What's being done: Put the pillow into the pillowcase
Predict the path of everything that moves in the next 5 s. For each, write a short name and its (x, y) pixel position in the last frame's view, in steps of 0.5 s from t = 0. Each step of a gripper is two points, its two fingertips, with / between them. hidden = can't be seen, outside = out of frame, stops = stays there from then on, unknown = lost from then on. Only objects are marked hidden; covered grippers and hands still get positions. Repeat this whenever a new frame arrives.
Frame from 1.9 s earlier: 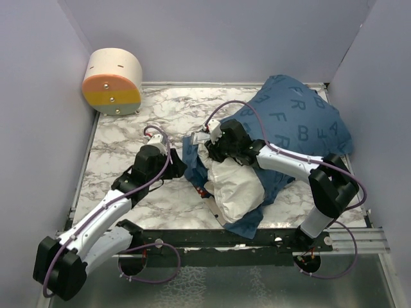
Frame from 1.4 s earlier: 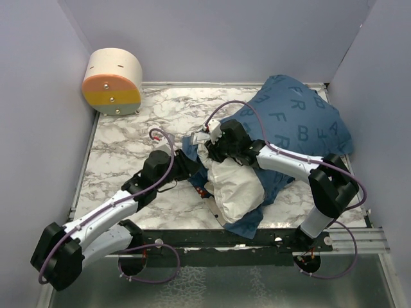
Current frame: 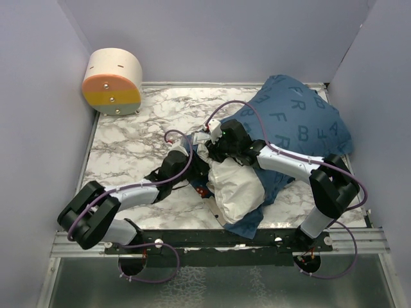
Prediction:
white pillow: (279, 142) (280, 142) (280, 142) (281, 142) (283, 142) (284, 142) (287, 142) (291, 141) (291, 141) (293, 141) (290, 142)
blue lettered pillowcase: (276, 145) (276, 145) (277, 145) (277, 145) (279, 144) (279, 144) (282, 143) (286, 143) stops
robot's left gripper: (207, 169)/(213, 167) (202, 174)/(212, 171) (199, 176)/(205, 174) (203, 173)/(209, 172) (208, 172)/(215, 170) (209, 169)/(209, 169) (195, 168)/(198, 168) (211, 170)/(219, 169) (220, 173)/(226, 172) (223, 174)/(224, 174) (202, 165)/(202, 165)
robot's right gripper: (211, 156)/(214, 152) (211, 157)/(215, 153) (211, 157)/(215, 153) (211, 157)/(215, 153) (211, 157)/(215, 153) (214, 156)/(218, 153) (222, 153)/(226, 150) (222, 151)/(225, 149) (222, 151)/(226, 148) (231, 146)/(234, 145) (232, 143)/(234, 142)

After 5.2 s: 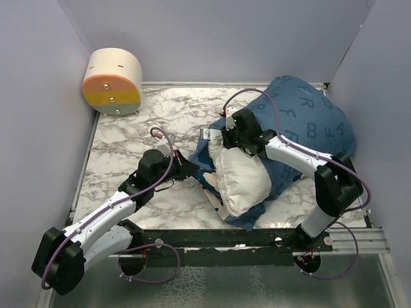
white pillow: (284, 142) (283, 139) (287, 142) (286, 140) (285, 139) (284, 138) (286, 129) (286, 127) stops
blue lettered pillowcase: (281, 144) (281, 142) (283, 142) (283, 141) (284, 140) (284, 140) (283, 136) stops
robot's left gripper: (198, 165)/(198, 165) (202, 151)/(202, 151) (202, 161)/(202, 161) (195, 166)/(202, 166) (213, 190)/(220, 191) (215, 187)/(222, 187) (219, 188)/(225, 189) (232, 180)/(234, 179) (230, 170)/(236, 167) (227, 169)/(233, 165) (232, 167)/(238, 164)
robot's right gripper: (226, 146)/(229, 145) (223, 148)/(229, 144) (218, 154)/(231, 143) (216, 157)/(226, 140) (216, 204)/(210, 175) (241, 210)/(247, 185) (263, 171)/(263, 170) (251, 154)/(252, 153) (251, 155)/(252, 154) stops

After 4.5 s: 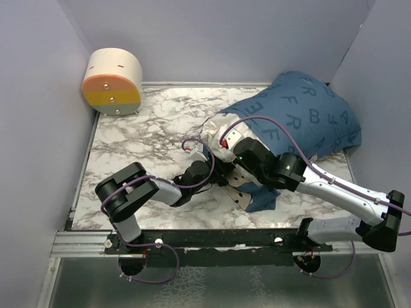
white pillow: (286, 126) (286, 126) (286, 126) (286, 126) (286, 126) (286, 126) (283, 126) (278, 126) (272, 127) stops
blue lettered pillowcase: (284, 134) (284, 134) (284, 134) (284, 134) (284, 134) (284, 134) (281, 135) (275, 136) (268, 136) stops
robot's left gripper: (227, 169)/(233, 165) (232, 167)/(238, 163) (234, 165)/(235, 164) (231, 168)/(235, 166) (235, 165)/(240, 161) (238, 166)/(240, 165) (233, 170)/(233, 170) (223, 170)/(223, 170) (215, 170)/(216, 170) (218, 156)/(218, 156) (220, 160)/(220, 160)
robot's right gripper: (251, 155)/(252, 155) (251, 158)/(251, 157) (251, 158)/(252, 158) (251, 158)/(252, 157) (251, 158)/(252, 157) (251, 159)/(251, 159) (250, 158)/(250, 157) (238, 156)/(239, 156) (229, 161)/(229, 160) (220, 166)/(223, 163) (221, 162)/(227, 153)

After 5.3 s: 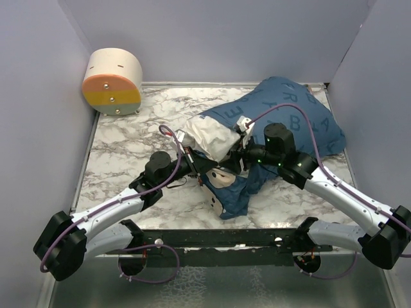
white pillow: (270, 126) (268, 129) (266, 132) (266, 141) (266, 139) (265, 140) (265, 140) (269, 146) (269, 143) (269, 138) (272, 139)
blue lettered pillowcase: (268, 136) (266, 138) (264, 141) (260, 148) (261, 146) (261, 147) (261, 147) (263, 153) (264, 149) stops
robot's left gripper: (217, 162)/(217, 162) (213, 167)/(214, 167) (204, 169)/(205, 169) (191, 164)/(191, 164) (198, 171)/(198, 171) (195, 172)/(195, 172) (195, 172)/(195, 172) (190, 162)/(190, 162) (196, 154)/(196, 154) (203, 166)/(203, 166) (180, 170)/(188, 170)
robot's right gripper: (220, 162)/(226, 152) (206, 141)/(209, 132) (208, 140)/(209, 138) (209, 147)/(210, 146) (196, 163)/(199, 155) (189, 151)/(193, 139) (178, 148)/(180, 145) (200, 152)/(201, 152) (185, 152)/(185, 151) (195, 168)/(196, 167) (201, 175)/(202, 174)

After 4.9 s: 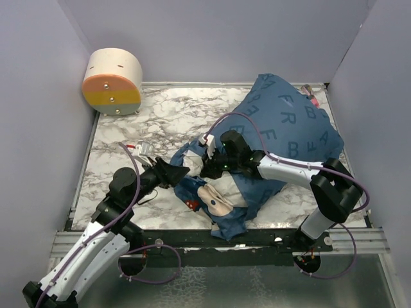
robot's left gripper: (182, 167)/(189, 168) (182, 178)/(191, 175) (189, 179)/(189, 179) (182, 159)/(182, 159) (188, 144)/(188, 145) (196, 166)/(197, 166) (192, 164)/(197, 163) (197, 165)/(205, 162) (205, 168)/(209, 166) (204, 168)/(213, 165) (204, 162)/(205, 162)
robot's right gripper: (201, 176)/(201, 175) (201, 175)/(202, 174) (201, 173)/(202, 172) (208, 160)/(208, 160) (205, 158)/(208, 155) (213, 168)/(221, 154) (213, 151)/(216, 145) (212, 151)/(213, 149) (212, 154)/(214, 152) (212, 154)/(213, 153) (214, 156)/(216, 155)

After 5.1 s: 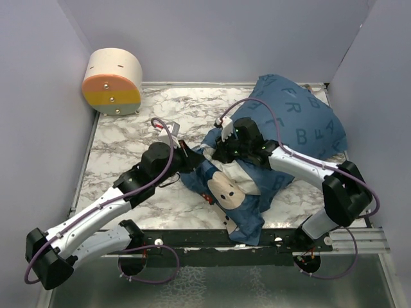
robot's left gripper: (203, 156)/(203, 156) (215, 151)/(218, 151) (195, 154)/(202, 156) (224, 167)/(232, 182) (234, 172)/(234, 190) (230, 190)/(230, 194) (242, 188)/(242, 188) (239, 178)/(239, 179) (202, 156)/(213, 168) (210, 168)/(222, 171) (218, 168)/(219, 168)
robot's right gripper: (214, 157)/(215, 156) (210, 162)/(214, 157) (228, 148)/(235, 139) (244, 168)/(246, 167) (247, 169)/(249, 168) (244, 169)/(247, 169) (238, 173)/(240, 172) (228, 174)/(232, 173) (232, 161)/(243, 150) (233, 162)/(240, 158) (231, 162)/(233, 162)

